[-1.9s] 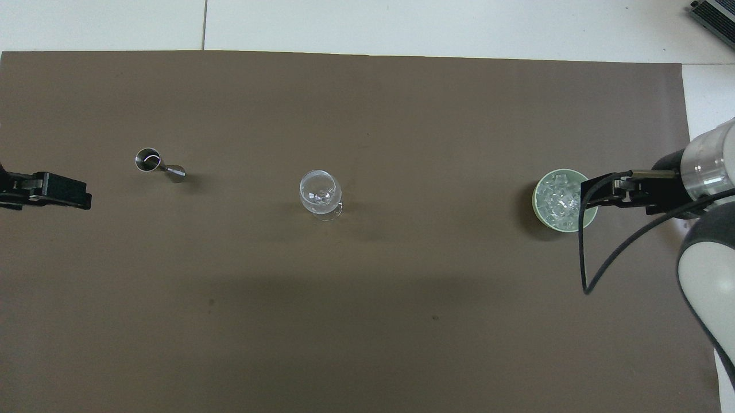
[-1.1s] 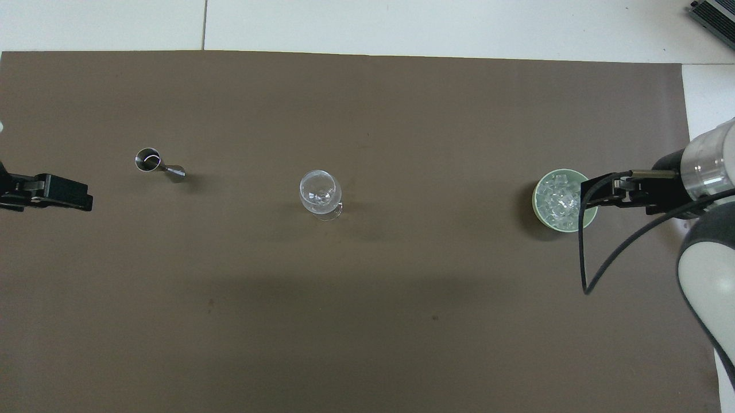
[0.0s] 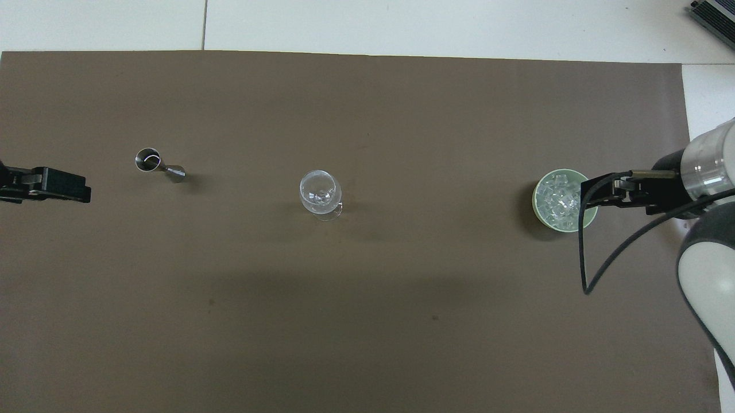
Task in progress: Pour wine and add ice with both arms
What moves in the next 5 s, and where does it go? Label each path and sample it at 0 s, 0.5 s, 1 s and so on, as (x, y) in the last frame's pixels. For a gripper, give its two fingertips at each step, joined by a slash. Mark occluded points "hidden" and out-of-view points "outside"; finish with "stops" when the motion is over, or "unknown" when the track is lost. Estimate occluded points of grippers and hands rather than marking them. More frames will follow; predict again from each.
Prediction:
robot's left gripper: (88, 189)/(26, 192) (87, 195)/(26, 199) (85, 195)/(26, 205) (92, 197)/(38, 217) (106, 198)/(64, 228) (111, 191)/(86, 235) (110, 180)/(98, 228) (107, 174)/(106, 221) (99, 172)/(103, 217) (100, 166)/(110, 208) (111, 164)/(124, 203)

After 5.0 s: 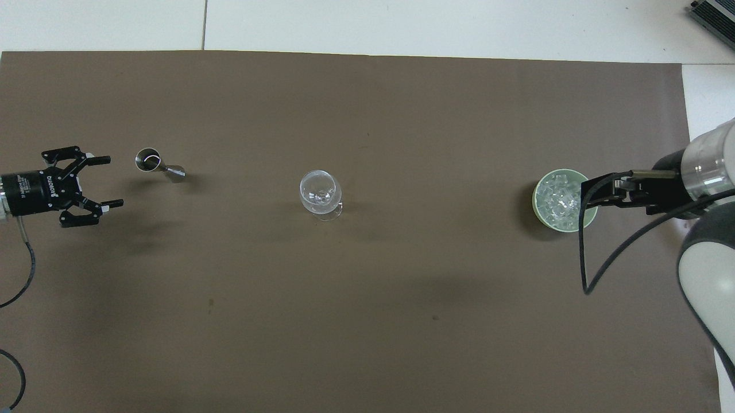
robot's left gripper: (111, 164)/(123, 203) (118, 161)/(133, 199) (131, 161)/(146, 198) (140, 160)/(155, 196) (153, 151)/(170, 187) (158, 154)/(175, 189) (163, 157)/(178, 185) (166, 159)/(178, 182) (169, 163)/(178, 180) (171, 167)/(175, 175) (171, 167)/(175, 174)

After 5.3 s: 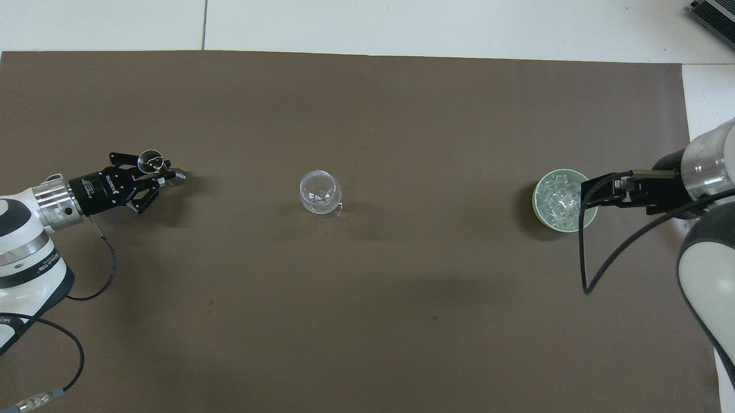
steel jigger: (161, 168) (149, 144) (159, 120) (192, 101) (229, 100) (266, 100) (268, 108) (278, 132) (288, 143) (291, 146) (295, 150)
robot's left gripper: (168, 162)/(172, 170) (160, 144)/(164, 153) (164, 117)/(169, 125) (199, 101)/(204, 109) (241, 95)/(247, 103) (270, 98)/(276, 107) (274, 118)/(280, 128) (282, 130)/(288, 140) (289, 141)/(295, 151) (292, 142)/(297, 153) (296, 142)/(300, 153)

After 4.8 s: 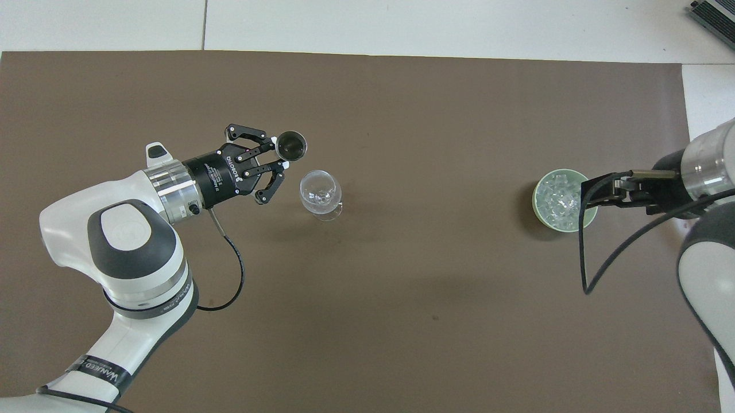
steel jigger: (292, 147) (299, 153) (300, 155) (302, 158) (306, 161) stops
robot's left gripper: (295, 143)/(300, 154) (298, 143)/(302, 154) (300, 144)/(303, 155) (302, 147)/(305, 157) (309, 150)/(311, 161) stops

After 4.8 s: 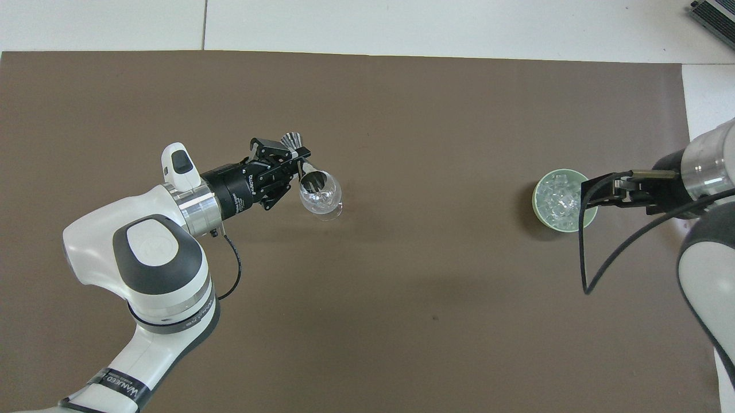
steel jigger: (304, 163) (306, 164) (306, 164) (305, 163) (305, 161) (303, 158) (303, 156) (303, 153) (303, 150) (302, 147) (299, 145)
robot's left gripper: (307, 152)/(307, 161) (307, 152)/(306, 161) (310, 153)/(309, 162) (309, 153)/(308, 161) (309, 150)/(307, 157) (307, 148)/(304, 155) (308, 144)/(305, 150) (309, 144)/(306, 150) (309, 141)/(306, 147) (307, 136)/(304, 143) (299, 133)/(299, 141)

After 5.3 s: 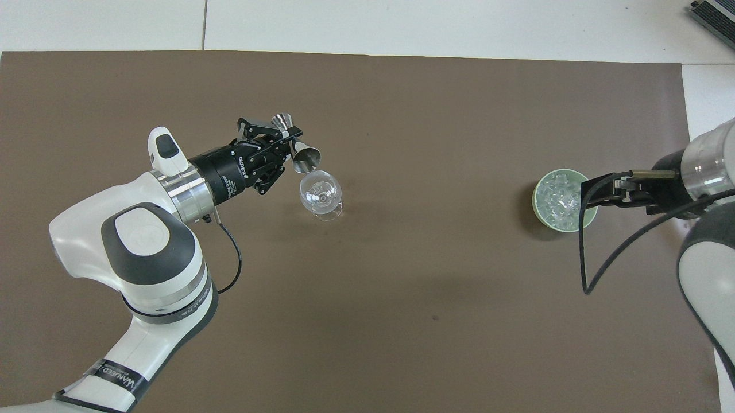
steel jigger: (297, 145) (280, 139) (247, 155) (208, 167) (151, 188) (133, 198) (133, 202) (138, 209) (146, 217) stops
robot's left gripper: (298, 132)/(299, 142) (276, 127)/(280, 138) (250, 147)/(254, 158) (211, 160)/(215, 172) (163, 182)/(167, 194) (146, 194)/(149, 205) (148, 201)/(151, 211) (152, 208)/(155, 218) (158, 215)/(160, 224) stops
robot's right gripper: (648, 206)/(586, 201) (648, 206)/(586, 201) (648, 206)/(586, 201) (648, 206)/(586, 201) (648, 206)/(586, 201) (648, 206)/(586, 201) (648, 206)/(586, 201) (655, 195)/(594, 190) (636, 179)/(581, 174) (610, 180)/(563, 176) (597, 194)/(555, 190)

